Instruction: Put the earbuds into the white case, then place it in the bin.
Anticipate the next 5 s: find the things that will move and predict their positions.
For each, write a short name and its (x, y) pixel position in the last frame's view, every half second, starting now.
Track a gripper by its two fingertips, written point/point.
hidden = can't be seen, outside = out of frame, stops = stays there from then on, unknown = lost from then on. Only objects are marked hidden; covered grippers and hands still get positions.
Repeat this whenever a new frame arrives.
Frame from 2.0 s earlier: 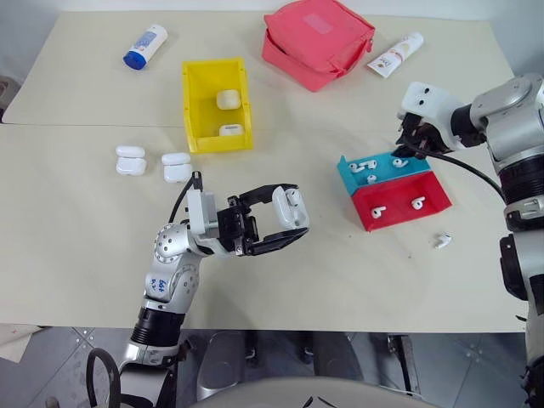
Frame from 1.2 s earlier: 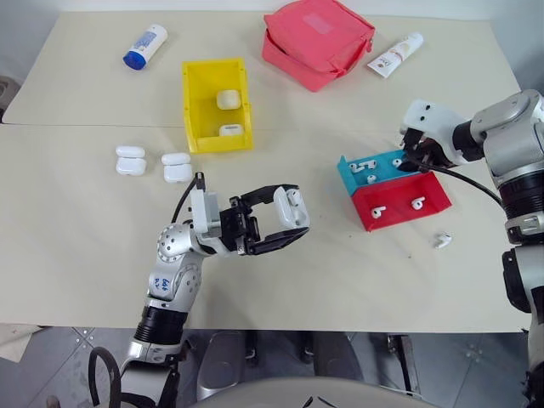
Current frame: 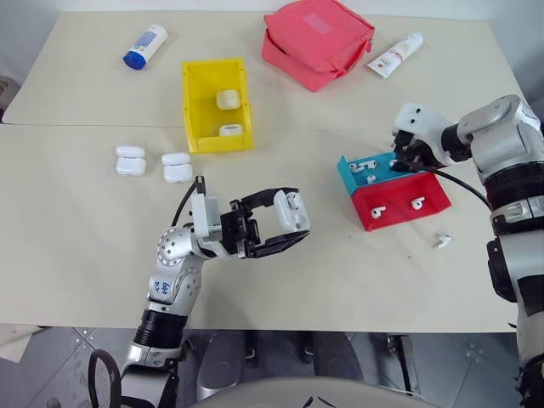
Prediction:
white earbud charging case: (292, 211) (292, 211) (292, 211) (290, 211) (291, 209) (297, 209) (302, 228) (306, 226) stops
white earbud: (396, 163) (396, 163) (390, 157) (365, 160) (337, 205) (350, 187) (394, 161) (398, 167) (399, 169) (400, 171) hidden
left gripper: (298, 190)/(309, 232) (299, 189)/(309, 232) (299, 189)/(309, 233) (299, 192)/(303, 234) (302, 191)/(301, 230) (308, 191)/(306, 230) (314, 208)/(312, 251) (317, 206)/(317, 248) (319, 204)/(320, 246) stops
right gripper: (392, 168)/(397, 160) (392, 168)/(396, 161) (386, 161)/(390, 155) (360, 166)/(367, 158) (332, 210)/(341, 202) (343, 192)/(353, 186) (388, 166)/(395, 160) (392, 170)/(399, 164) (394, 166)/(403, 160) (397, 161)/(407, 156) (393, 171)/(403, 164)

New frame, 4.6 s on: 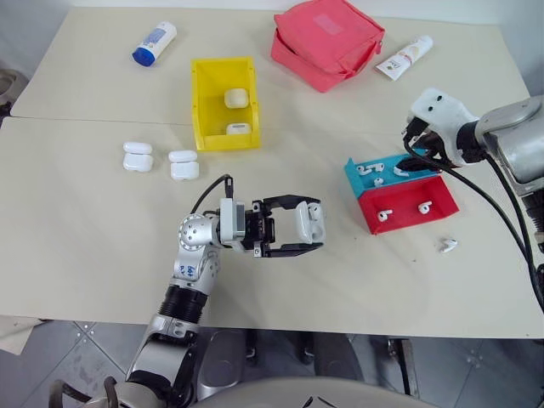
white earbud charging case: (310, 223) (308, 225) (307, 226) (308, 226) (307, 226) (300, 208) (296, 196) (303, 203) (306, 207) (306, 212) (298, 208)
white earbud: (400, 172) hidden hidden hidden hidden hidden (344, 181) (316, 206) (311, 215) (311, 223) (303, 218)
left gripper: (320, 201)/(323, 245) (318, 203)/(322, 246) (316, 205)/(321, 247) (316, 205)/(321, 247) (315, 204)/(320, 247) (310, 189)/(312, 230) (309, 179)/(307, 219) (320, 187)/(314, 230) (324, 191)/(317, 234) (322, 197)/(315, 239) (312, 194)/(307, 233)
right gripper: (396, 167)/(406, 160) (392, 173)/(403, 165) (389, 177)/(399, 169) (391, 176)/(399, 169) (394, 173)/(400, 168) (366, 179)/(372, 168) (337, 189)/(343, 174) (310, 214)/(316, 198) (306, 223)/(310, 207) (307, 234)/(309, 213) (303, 247)/(304, 209)

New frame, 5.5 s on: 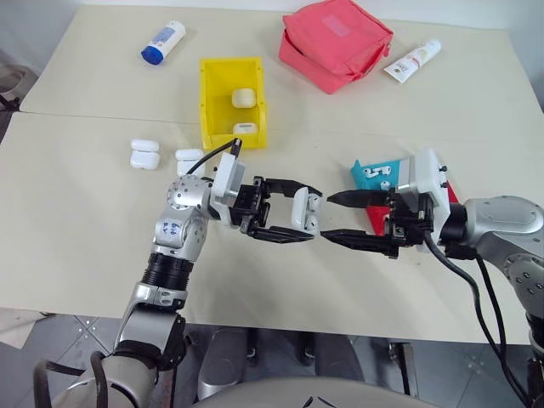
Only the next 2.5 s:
white earbud charging case: (306, 211) (319, 207) (321, 207) (314, 193) (264, 134) (226, 129)
white earbud: (311, 222) (322, 218) hidden hidden hidden hidden
left gripper: (322, 195)/(314, 237) (333, 190)/(325, 231) (332, 188)/(328, 229) (321, 175)/(321, 214) (259, 119)/(277, 145) (223, 93)/(251, 115)
right gripper: (320, 233)/(326, 199) (339, 195)/(347, 174) (315, 199)/(319, 193) (356, 204)/(361, 196) (359, 209)/(371, 180) (355, 203)/(372, 162)

